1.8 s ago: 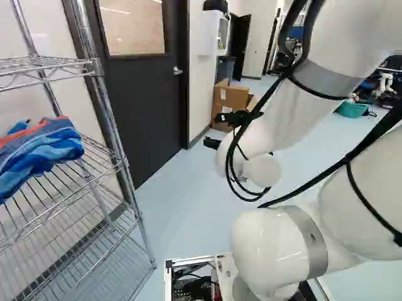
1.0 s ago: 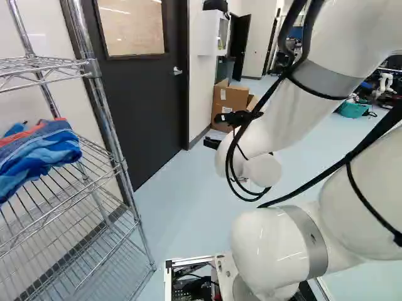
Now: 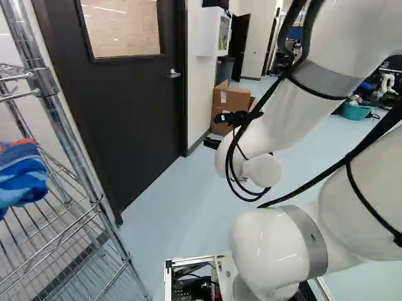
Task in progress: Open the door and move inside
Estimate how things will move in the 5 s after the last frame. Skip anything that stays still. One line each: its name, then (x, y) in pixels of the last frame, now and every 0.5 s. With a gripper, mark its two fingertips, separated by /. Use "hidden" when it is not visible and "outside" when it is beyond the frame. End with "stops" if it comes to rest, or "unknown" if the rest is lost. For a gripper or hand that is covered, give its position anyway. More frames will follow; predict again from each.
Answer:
black door with window: (127, 94) (119, 96) (122, 96) (134, 96) (146, 97) (148, 100) (140, 105) (133, 107) stops
robot's right gripper: (208, 136)/(235, 135) (208, 136)/(235, 135) (208, 136)/(235, 135) (208, 136)/(235, 135) (208, 136)/(235, 135) (208, 136)/(235, 135) (208, 136)/(235, 135) (208, 136)/(235, 135) (209, 133)/(235, 132) (209, 126)/(235, 126) (211, 117)/(237, 117)

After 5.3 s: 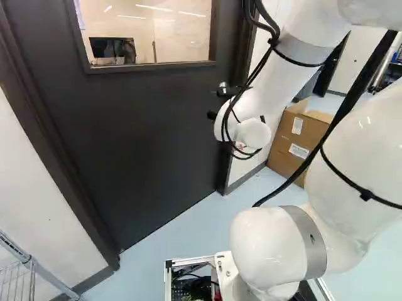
robot's right gripper: (212, 111)/(237, 111) (212, 103)/(237, 102) (210, 96)/(235, 93) (208, 90)/(232, 84) (205, 85)/(229, 76) (202, 80)/(224, 70) (201, 80)/(223, 70) (201, 80)/(223, 70) (199, 86)/(220, 76) (198, 93)/(219, 84) (196, 99)/(217, 90)

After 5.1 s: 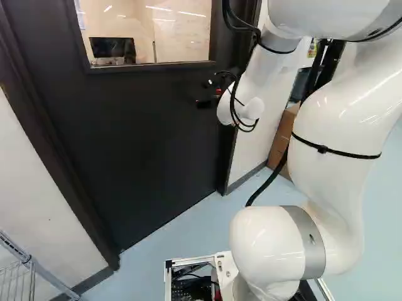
robot's right gripper: (196, 101)/(216, 92) (196, 107)/(216, 98) (196, 113)/(215, 105) (196, 119)/(215, 111) (196, 122)/(215, 114) (198, 118)/(218, 109) (199, 112)/(219, 103) (199, 105)/(220, 96) (199, 99)/(221, 89) (199, 93)/(222, 83) (200, 92)/(222, 82)

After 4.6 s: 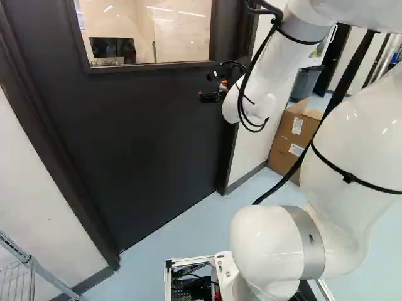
robot's right gripper: (199, 93)/(222, 83) (201, 92)/(223, 82) (203, 91)/(224, 82) (202, 91)/(223, 81) (202, 96)/(222, 87) (201, 103)/(222, 94) (201, 109)/(221, 101) (201, 115)/(220, 107) (201, 119)/(220, 112) (200, 117)/(219, 110) (197, 115)/(214, 107)

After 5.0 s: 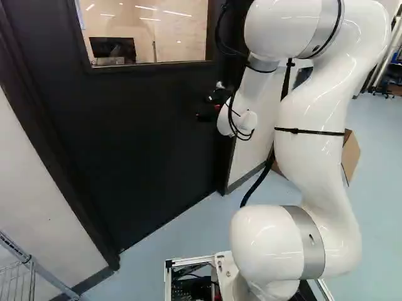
black door with window: (130, 107) (129, 106) (128, 105) (126, 104) (124, 103) (122, 102) (119, 102) stops
robot's right gripper: (197, 115)/(214, 107) (193, 114)/(210, 105) (192, 112)/(208, 103) (189, 111)/(204, 102) (185, 111)/(199, 100) (180, 110)/(193, 99) (175, 109)/(187, 97) stops

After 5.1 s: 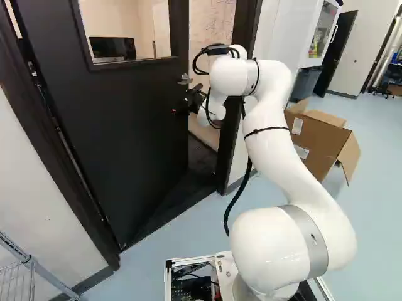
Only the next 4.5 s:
robot's right gripper: (173, 110)/(186, 98) (178, 108)/(193, 98) (184, 107)/(201, 100) (190, 108)/(209, 103) (195, 110)/(216, 107) (201, 114)/(222, 113) (202, 118)/(225, 118) (202, 122)/(226, 121) (203, 127)/(228, 126) (204, 131)/(229, 129)

